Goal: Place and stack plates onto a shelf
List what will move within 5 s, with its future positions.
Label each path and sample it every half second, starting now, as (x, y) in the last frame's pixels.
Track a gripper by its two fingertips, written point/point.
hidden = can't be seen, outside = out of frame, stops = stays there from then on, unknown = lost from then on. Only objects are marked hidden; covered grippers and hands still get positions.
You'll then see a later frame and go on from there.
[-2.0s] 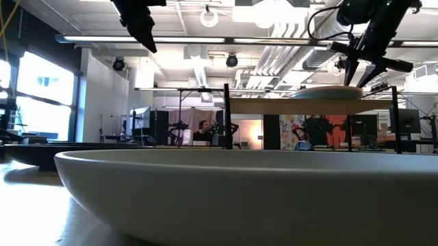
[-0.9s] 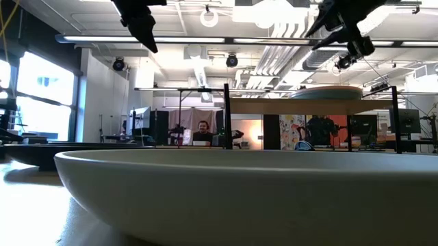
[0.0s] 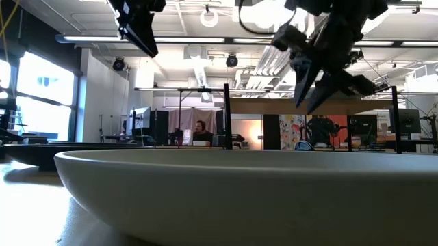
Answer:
pale pink plate: hidden hidden hidden hidden (250, 127) (263, 60) (288, 42) (315, 35) (323, 51) (325, 69) (326, 83)
robot's right gripper: (296, 108)/(304, 113) (296, 142)/(305, 146) (295, 161)/(304, 164) (300, 165)/(301, 166) (298, 127)/(298, 127) (301, 70)/(301, 70) (325, 53)/(325, 53) (348, 41)/(348, 41) (347, 41)/(347, 41) (358, 70)/(358, 70) (358, 83)/(358, 83)

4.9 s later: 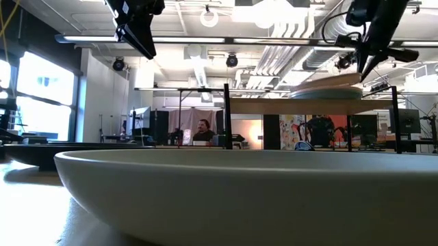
robot's right gripper: (358, 82)/(358, 82) (354, 83)/(354, 83) (350, 81)/(357, 84) (349, 75)/(356, 78) (352, 78)/(360, 81) (353, 79)/(360, 82) (349, 79)/(357, 81) (346, 80)/(354, 83) (328, 72)/(335, 76) (295, 77)/(301, 81) (297, 90)/(304, 92)

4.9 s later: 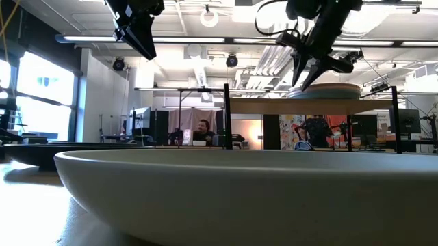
robot's left gripper: (152, 60)/(155, 58) (152, 60)/(155, 58) (123, 66)/(126, 63) (115, 51)/(115, 46) (111, 42)/(112, 35) (114, 44)/(119, 38) (115, 56)/(122, 51) (118, 61)/(124, 57) (122, 60)/(129, 55) stops
robot's right gripper: (293, 87)/(300, 91) (307, 94)/(314, 96) (269, 64)/(274, 70) (267, 45)/(273, 53) (316, 13)/(319, 26) (411, 23)/(396, 37) outside outside outside outside outside

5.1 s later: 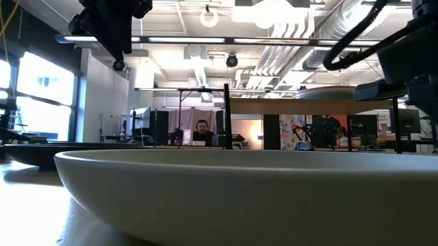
orange plate: hidden hidden hidden hidden hidden hidden hidden (425, 107) (376, 75) (342, 60) (320, 56)
robot's left gripper: (122, 60)/(129, 55) (122, 60)/(129, 55) (123, 60)/(129, 55) (123, 60)/(129, 55) (123, 60)/(129, 55) (123, 60)/(129, 55) (124, 60)/(131, 55) (125, 60)/(130, 55) (126, 60)/(129, 56) (130, 61)/(131, 57) (135, 60)/(133, 59)
robot's right gripper: outside outside outside outside/(437, 134) outside outside outside outside (397, 60)/(397, 60) (356, 54)/(356, 54) (346, 53)/(346, 53)

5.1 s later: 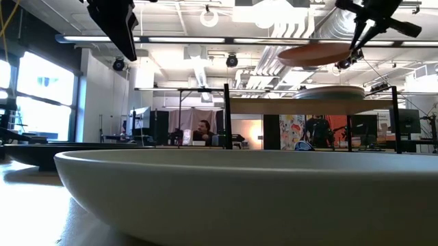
orange plate: (315, 55) (327, 68) (326, 81) (322, 82) (329, 87) stops
robot's left gripper: (135, 60)/(133, 59) (136, 60)/(134, 59) (136, 65)/(135, 65) (135, 68)/(134, 68) (135, 68)/(134, 68) (133, 68)/(132, 68) (124, 67)/(125, 64) (125, 69)/(128, 65) (124, 118)/(129, 118) (119, 148)/(124, 150) (126, 154)/(132, 157)
robot's right gripper: (349, 54)/(349, 54) (359, 64)/(359, 64) (357, 76)/(357, 76) (349, 76)/(352, 77) (346, 75)/(351, 77) (330, 65)/(334, 68) (312, 37)/(316, 42) (309, 26)/(313, 32) (312, 24)/(315, 30) stops

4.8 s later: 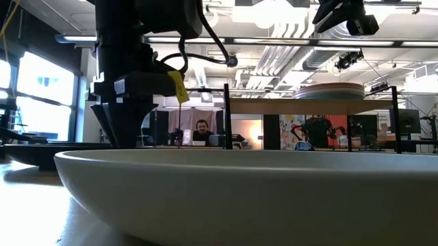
black plate: (78, 156) (78, 151) (97, 152) (123, 132) (140, 93) (162, 51) (197, 25) (212, 21) (212, 24) (215, 19) (218, 16)
robot's left gripper: (122, 155)/(128, 157) (126, 161)/(131, 164) (127, 162)/(128, 163) (136, 130)/(136, 130) (138, 89)/(138, 89) (156, 42)/(156, 42) (191, 27)/(191, 27) (207, 24)/(207, 24) (204, 30)/(204, 30) (206, 28)/(206, 28) (212, 22)/(212, 22)
robot's right gripper: (315, 26)/(318, 31) (315, 26)/(318, 31) (315, 25)/(318, 31) (315, 25)/(318, 31) (312, 28)/(315, 34) (299, 30)/(303, 35) (289, 35)/(292, 38) (286, 55)/(290, 58) (298, 76)/(302, 78) (305, 82)/(310, 84) (310, 84)/(314, 86)

